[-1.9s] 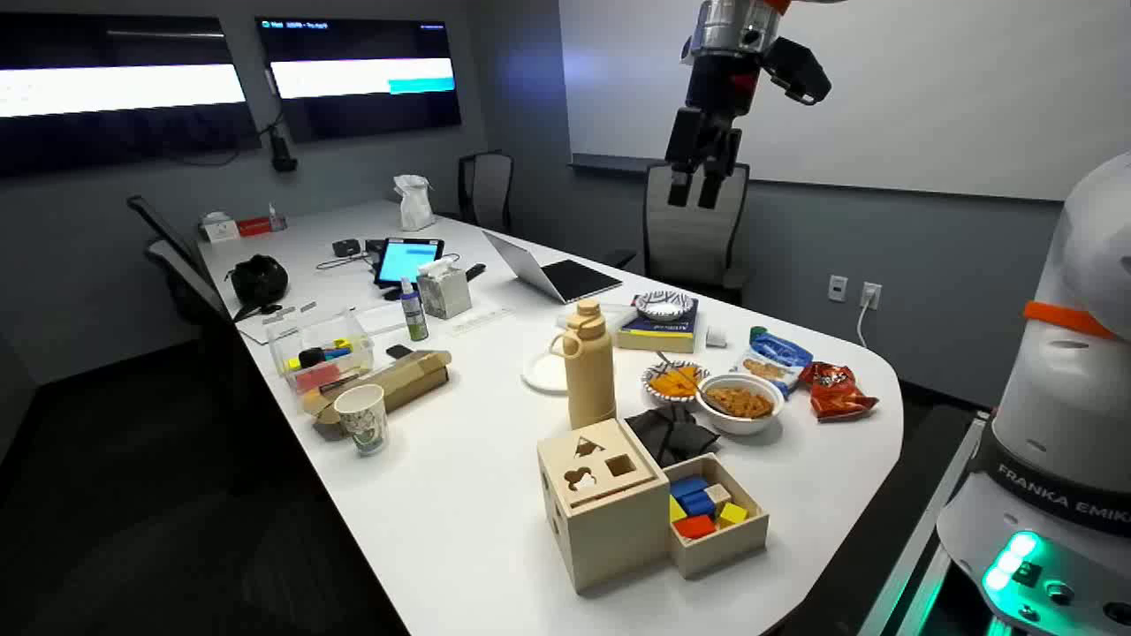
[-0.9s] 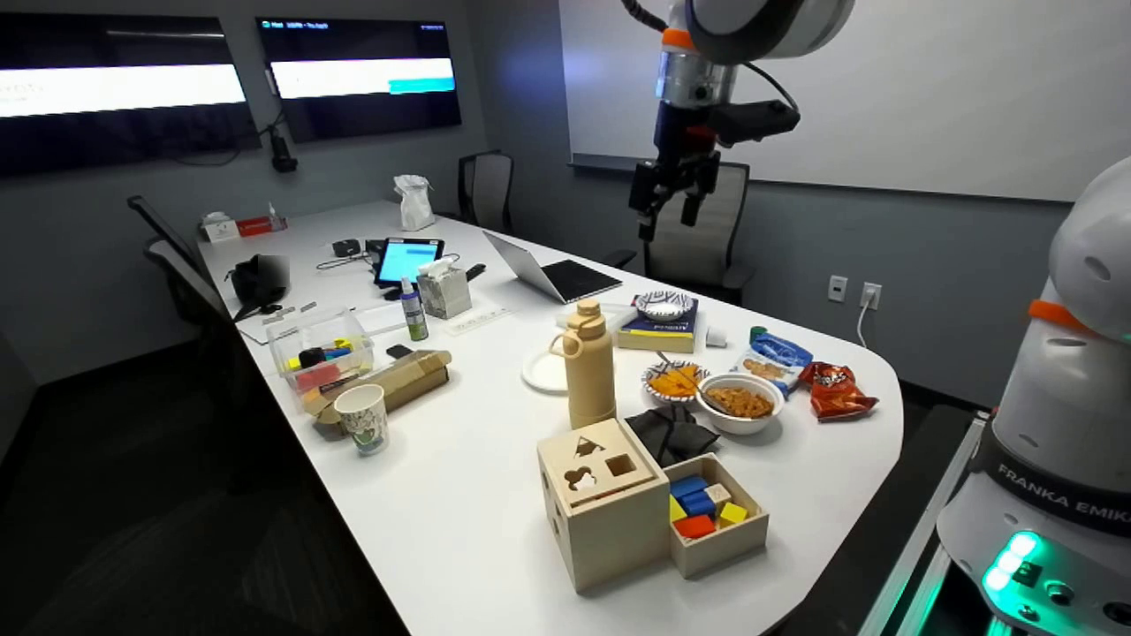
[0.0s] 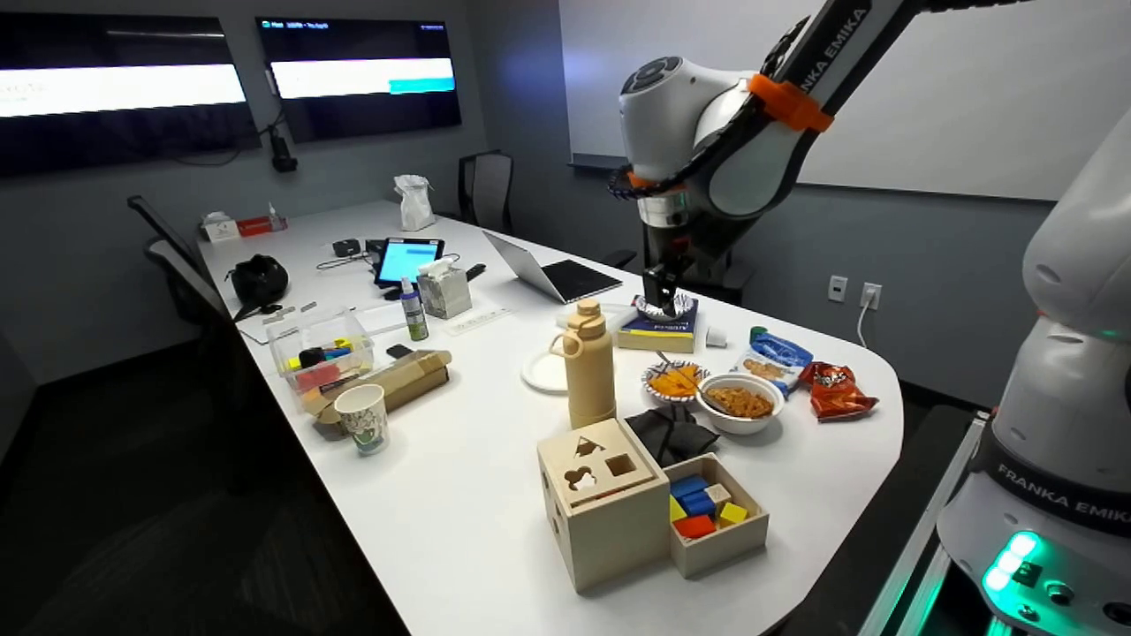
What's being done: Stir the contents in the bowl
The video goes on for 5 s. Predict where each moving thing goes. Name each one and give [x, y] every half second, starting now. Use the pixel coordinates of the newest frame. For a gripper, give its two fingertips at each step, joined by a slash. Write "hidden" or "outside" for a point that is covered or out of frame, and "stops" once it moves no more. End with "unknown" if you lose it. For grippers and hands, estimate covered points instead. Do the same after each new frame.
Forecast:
brown pretzel piece: [756, 405] [756, 405] [756, 405] [756, 405] [756, 405] [757, 404] [761, 398] [764, 392] [799, 418] stops
gripper: [702, 278]/[671, 312] [698, 289]/[670, 323] [703, 302]/[675, 335] [688, 320]/[662, 354] [683, 330]/[657, 363] [681, 339]/[657, 372] [681, 347]/[663, 372] [673, 357]/[668, 364] [668, 360]/[667, 362] [655, 368]/[654, 369] [670, 354]/[669, 354]

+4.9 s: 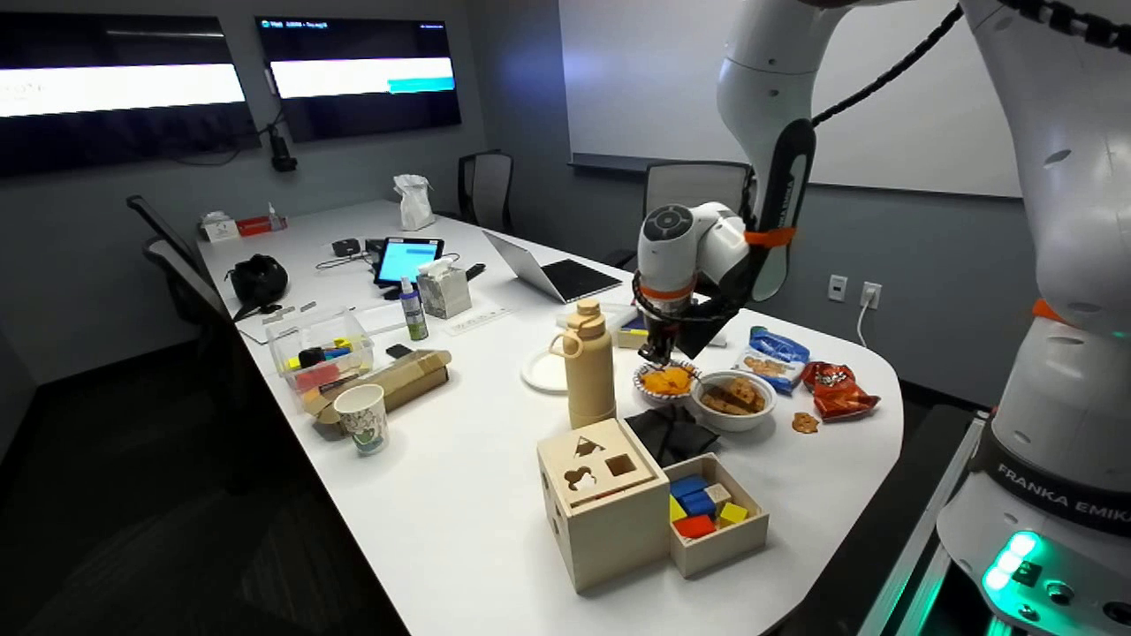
metal spatula: [705, 383] [727, 359] [723, 365] [717, 374] [710, 380] [705, 382] [716, 374] [716, 383] [721, 382] [728, 379] [719, 389]
gripper: [663, 361]/[662, 362] [683, 330]/[682, 331] [677, 316]/[676, 316] [672, 336]/[671, 337] [663, 356]/[663, 356] [663, 348]/[663, 349] [677, 336]/[676, 337] [675, 355]/[674, 356] [679, 341]/[678, 341] [685, 347]/[684, 348] [674, 356]/[673, 357]

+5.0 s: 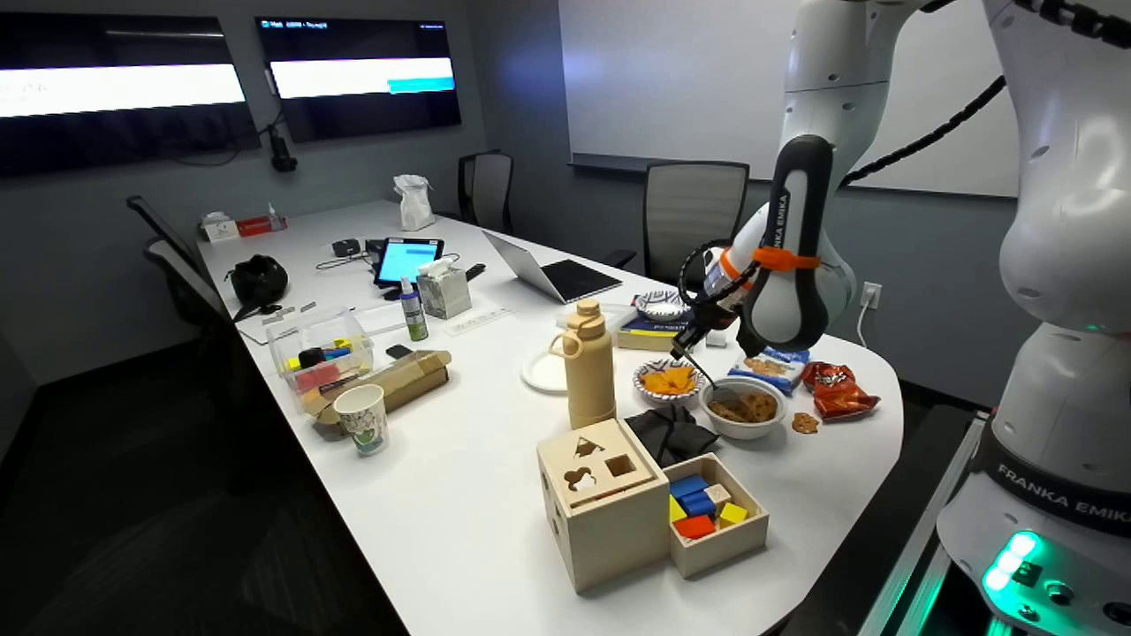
metal spatula: [719, 389] [719, 379] [718, 370] [719, 364] [719, 379] [708, 383] [709, 371] [720, 371] [710, 374] stops
gripper: [674, 356]/[673, 357] [670, 343]/[669, 344] [668, 328]/[667, 329] [680, 326]/[679, 326] [677, 345]/[676, 346] [660, 349]/[659, 350] [666, 333]/[665, 333] [680, 332]/[679, 333] [669, 350]/[668, 350] [652, 341]/[651, 342] [653, 333]/[652, 334]

